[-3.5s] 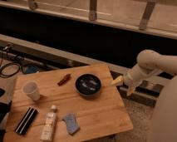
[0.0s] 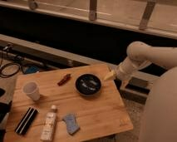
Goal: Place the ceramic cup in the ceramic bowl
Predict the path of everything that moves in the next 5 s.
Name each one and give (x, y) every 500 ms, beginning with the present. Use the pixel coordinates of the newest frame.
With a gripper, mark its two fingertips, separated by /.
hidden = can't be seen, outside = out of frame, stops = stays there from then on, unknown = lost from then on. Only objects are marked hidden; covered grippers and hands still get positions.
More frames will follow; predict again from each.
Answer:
robot's right gripper: (105, 81)/(121, 88) (103, 81)/(120, 87) (102, 80)/(119, 86) (104, 75)/(121, 80) (91, 76)/(108, 80) (81, 82)/(99, 85) (73, 81)/(91, 83) (66, 80)/(84, 81) (58, 79)/(77, 80) (47, 77)/(67, 77) (41, 75)/(61, 75)

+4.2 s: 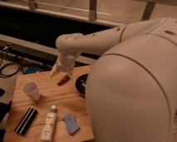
pale ceramic cup: (32, 91) (32, 91) (32, 91) (32, 91) (32, 91) (31, 91) (30, 90) (29, 89) (29, 88) (28, 88) (27, 87)
robot's right gripper: (53, 78)/(72, 78) (45, 76)/(64, 76) (40, 74)/(60, 74) (37, 74)/(57, 74) (33, 77)/(51, 78) (29, 82)/(47, 83) (25, 83)/(44, 83) (23, 84)/(42, 84) (21, 85)/(41, 85) (24, 85)/(43, 86) (27, 87)/(45, 88)

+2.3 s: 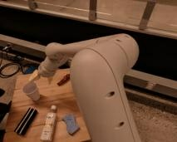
pale ceramic cup: (32, 91) (31, 90) (30, 89) (29, 89) (28, 88) (27, 87) (26, 87) (25, 86) (24, 85) (23, 84) (22, 84)
robot's right gripper: (30, 83)/(48, 84) (27, 82)/(46, 82) (24, 83)/(43, 84) (22, 84)/(41, 85) (23, 85)/(42, 85) (26, 86)/(44, 87) (27, 89)/(45, 90) (28, 90)/(44, 92) (29, 92)/(41, 93) (30, 90)/(36, 90) (28, 85)/(33, 86)

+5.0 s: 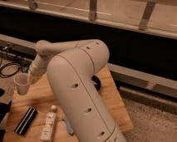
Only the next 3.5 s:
pale ceramic cup: (22, 84) (28, 82) (33, 79) (39, 77) (45, 75) (50, 73) (56, 71) (61, 69)
robot's right gripper: (28, 85)/(33, 86) (30, 79)/(36, 80) (37, 74)/(43, 75) (45, 75)/(50, 76) (51, 75)/(56, 76) (60, 75)/(65, 76) (63, 74)/(68, 75) (65, 71)/(70, 73)

